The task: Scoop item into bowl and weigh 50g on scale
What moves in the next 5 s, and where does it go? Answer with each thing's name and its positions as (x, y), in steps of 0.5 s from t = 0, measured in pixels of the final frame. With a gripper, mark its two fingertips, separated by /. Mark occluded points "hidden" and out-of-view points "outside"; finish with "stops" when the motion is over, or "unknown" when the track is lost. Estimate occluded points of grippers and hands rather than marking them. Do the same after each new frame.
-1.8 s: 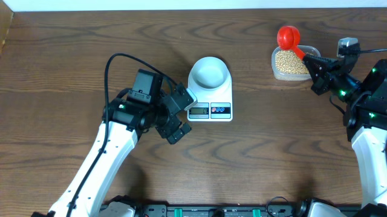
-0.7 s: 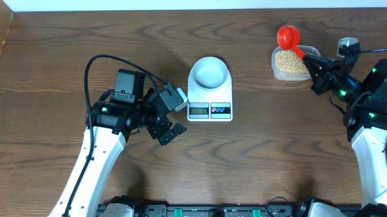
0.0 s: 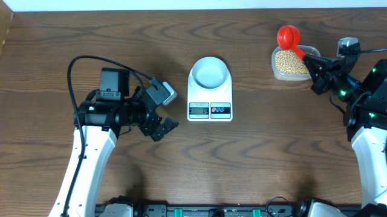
red plastic scoop: (291, 42) (291, 42) (291, 42) (291, 42) (291, 43) (291, 44) (291, 45) (296, 49) (310, 58) hidden hidden
robot's right gripper: (305, 58)/(305, 58) (305, 58)/(305, 58) (305, 58)/(305, 58) (305, 58)/(305, 58) (305, 58)/(305, 58) (305, 58)/(305, 58) (305, 59)/(305, 59) (298, 61)/(298, 61) (321, 68)/(321, 68) (308, 69)/(308, 69) (302, 69)/(302, 69)

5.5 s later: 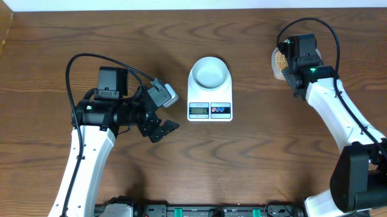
robot's right gripper: (305, 66)/(305, 66) (305, 65)/(305, 65) (309, 67)/(309, 67) (300, 69)/(300, 69) (299, 69)/(299, 69) (294, 74)/(294, 74) (296, 73)/(296, 73) (296, 73)/(296, 73) (300, 73)/(300, 73) (302, 73)/(302, 73) (305, 73)/(305, 73)

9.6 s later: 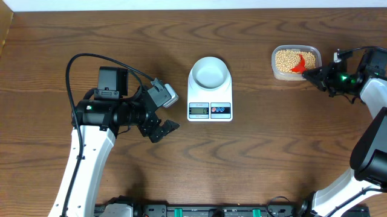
red plastic scoop: (298, 64) (304, 63) (307, 63) (308, 61) (310, 58) (307, 56) (281, 53) (250, 51) (233, 54) (226, 56) (225, 57)
robot's right gripper: (304, 73)/(304, 73) (312, 72)/(312, 72) (318, 74)/(318, 74) (320, 74)/(320, 74) (323, 73)/(323, 73) (321, 71)/(321, 71) (295, 66)/(295, 66) (266, 62)/(266, 62) (247, 66)/(247, 66) (244, 67)/(244, 67) (244, 68)/(244, 68)

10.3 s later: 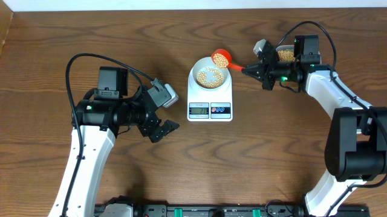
red plastic scoop: (224, 60) (224, 58) (224, 58) (223, 59) (221, 60) (219, 59) (219, 56) (221, 48) (298, 45) (302, 59) (296, 62)
robot's right gripper: (243, 69)/(243, 69) (243, 68)/(243, 68) (243, 68)/(243, 68) (242, 68)/(242, 68) (240, 69)/(240, 69) (239, 68)/(239, 68) (232, 68)/(232, 68) (243, 56)/(243, 56) (306, 60)/(306, 60) (306, 72)/(306, 72) (298, 74)/(298, 74)

